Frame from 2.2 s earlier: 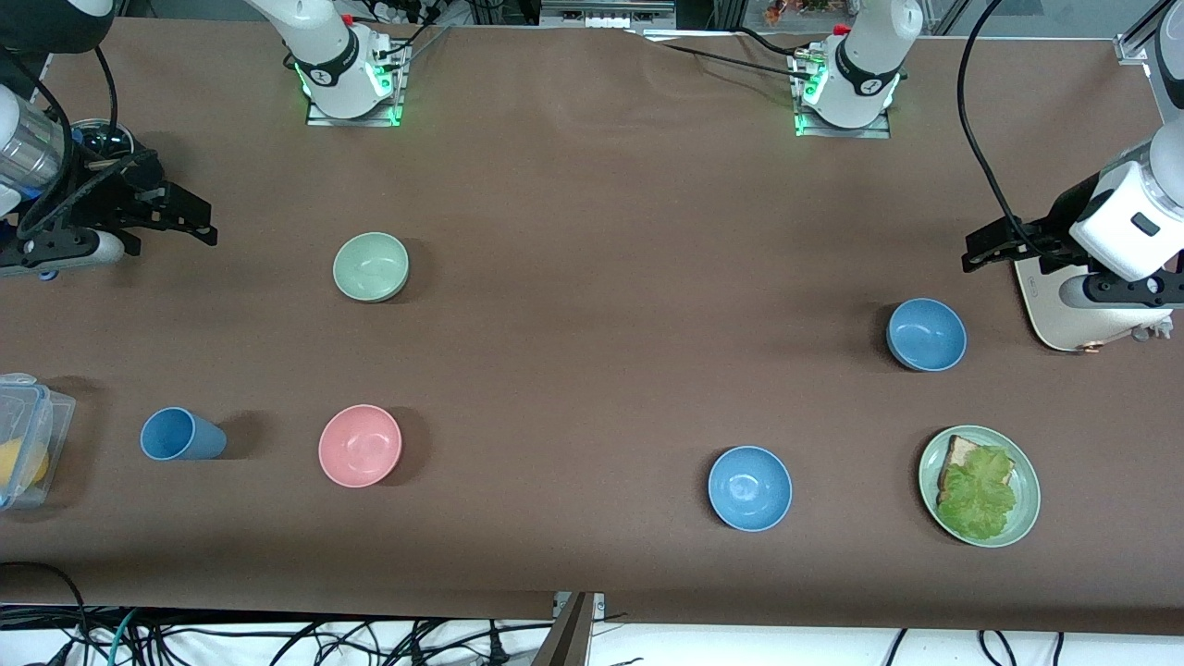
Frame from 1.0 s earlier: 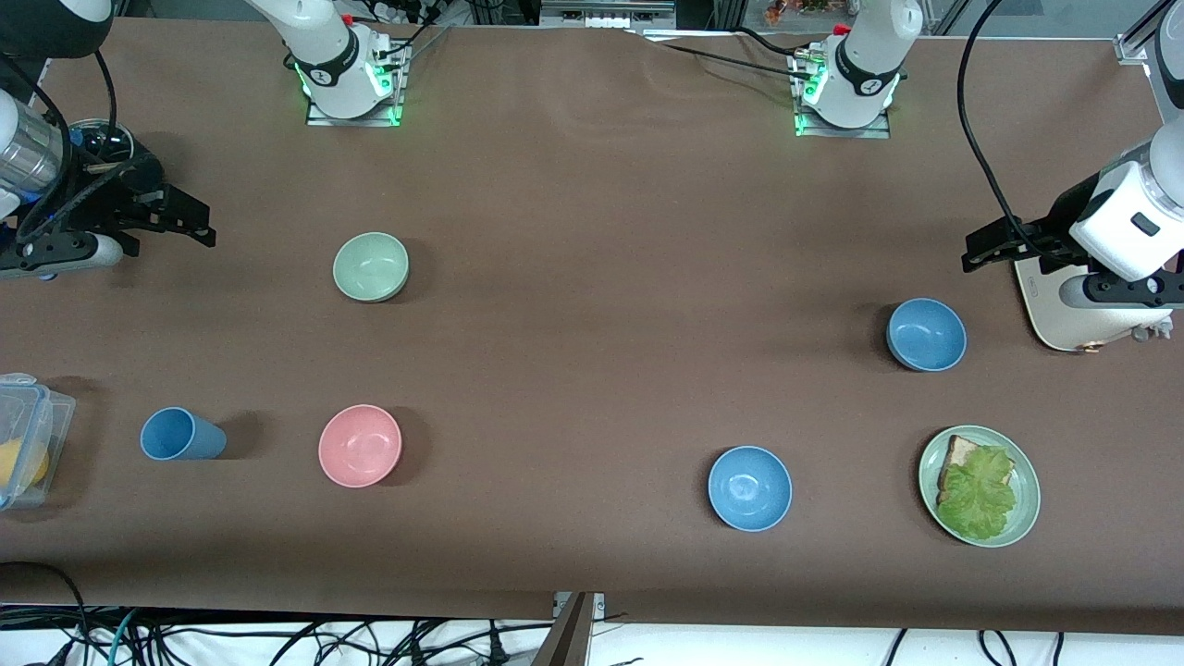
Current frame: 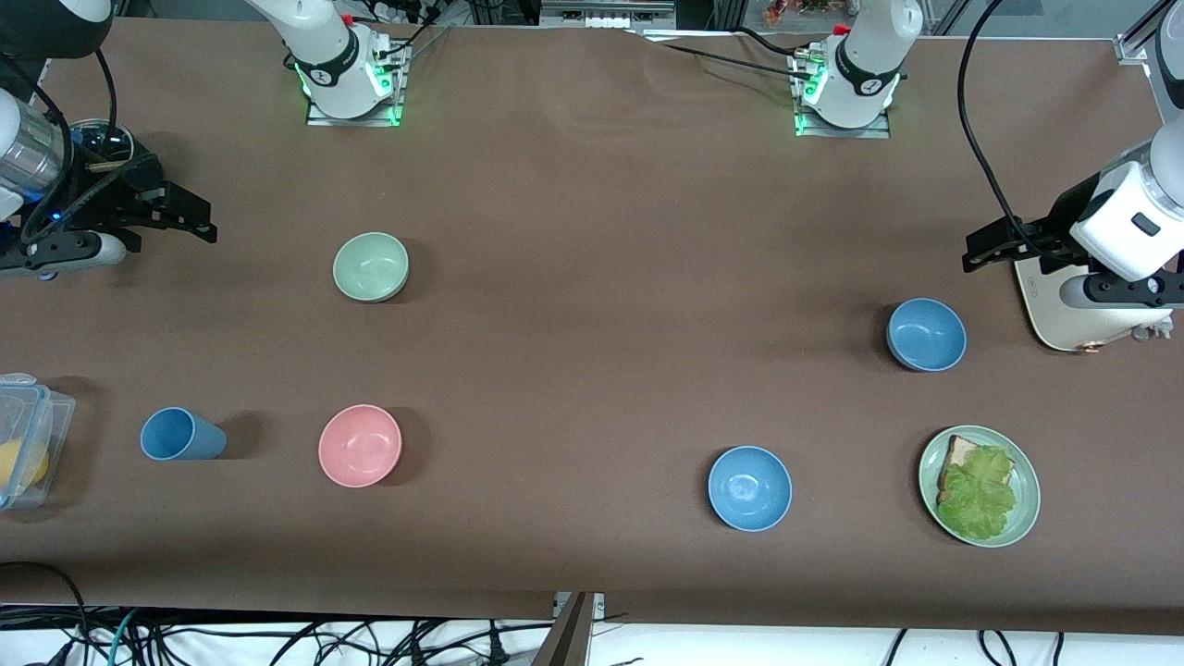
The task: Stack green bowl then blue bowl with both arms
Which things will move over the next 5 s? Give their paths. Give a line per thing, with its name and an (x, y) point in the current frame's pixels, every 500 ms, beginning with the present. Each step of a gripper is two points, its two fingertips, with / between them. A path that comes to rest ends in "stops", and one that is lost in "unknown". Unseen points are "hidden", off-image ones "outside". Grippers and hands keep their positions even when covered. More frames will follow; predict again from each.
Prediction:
green bowl: (370, 266) (370, 266) (370, 266) (370, 266) (370, 266) (370, 266) (370, 266) (380, 275) (392, 287) (482, 302) (571, 318)
robot's right gripper: (143, 245)/(211, 236) (143, 244)/(211, 235) (143, 243)/(212, 235) (167, 249)/(231, 241) (236, 267)/(290, 262) (284, 267)/(331, 263) (318, 281)/(360, 277) (353, 281)/(360, 280) (356, 293)/(359, 293) (474, 313)/(477, 313) (560, 320)/(563, 320)

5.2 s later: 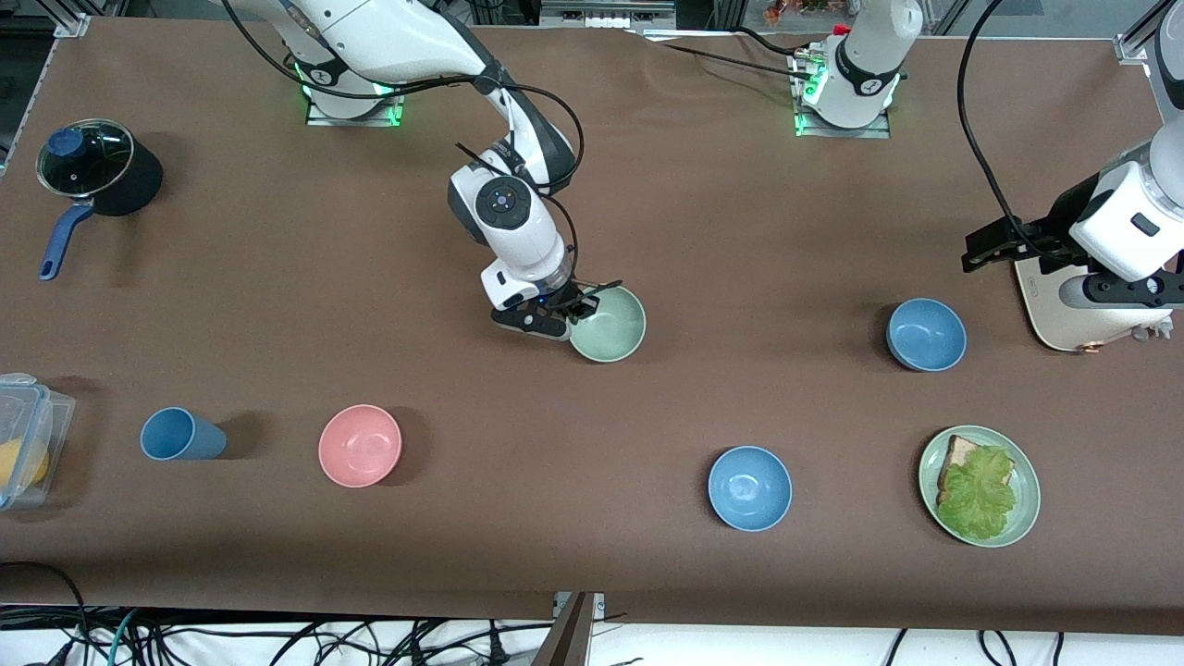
blue bowl: (925, 335) (925, 335) (925, 335) (925, 335) (925, 335) (925, 335) (925, 335) (925, 335) (925, 335) (927, 338) (845, 349)
robot's left gripper: (967, 264)/(1038, 265) (967, 264)/(1038, 265) (961, 270)/(1031, 270) (941, 286)/(1007, 288) (967, 322)/(1026, 330) (972, 337)/(1019, 348) (959, 339)/(1000, 349) (946, 343)/(983, 350) (941, 343)/(961, 348) (950, 348)/(953, 348) (898, 367)/(900, 368)
robot's right gripper: (571, 318)/(574, 319) (594, 305)/(596, 306) (582, 303)/(607, 312) (507, 320)/(557, 336) (331, 331)/(390, 343) (201, 273)/(264, 278) (136, 252)/(200, 255) (132, 250)/(198, 251) (122, 250)/(191, 250) (125, 255)/(193, 255) (128, 258)/(196, 258)

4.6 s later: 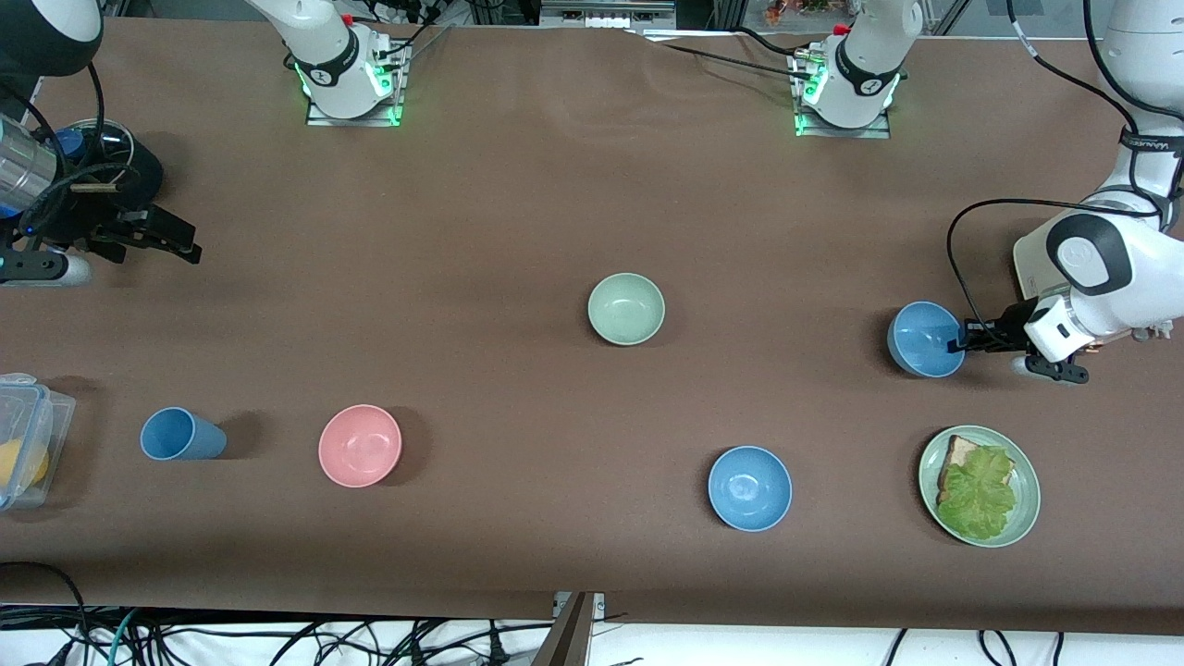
blue bowl: (927, 339) (834, 350) (718, 324) (644, 297) (627, 290) (620, 287) (622, 292) (627, 306) stops
robot's left gripper: (950, 348)/(952, 349) (882, 368)/(884, 369) (742, 337)/(745, 337) (672, 305)/(675, 305) (663, 300)/(666, 300) (653, 294)/(655, 295) (655, 297)/(657, 298) (662, 312)/(664, 313) (661, 312)/(666, 312) (654, 316)/(675, 318) (682, 304)/(738, 309)

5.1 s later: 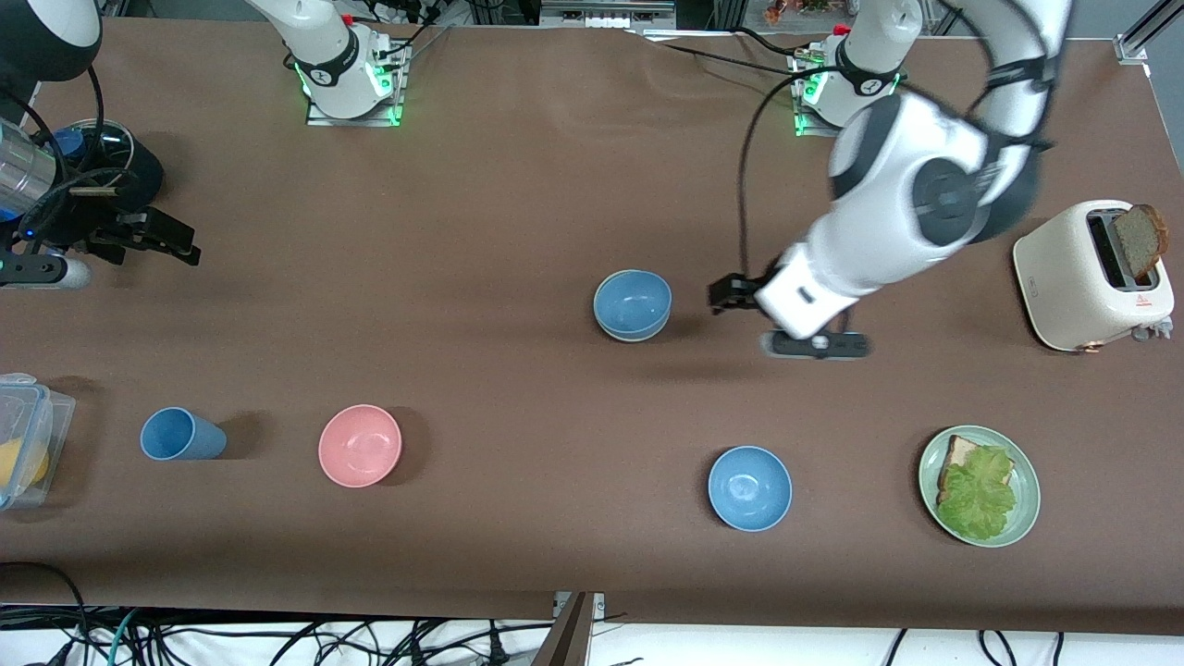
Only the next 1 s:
robot's left gripper: (716, 307)/(773, 311) (888, 292)/(951, 284) (955, 275)/(1021, 271)

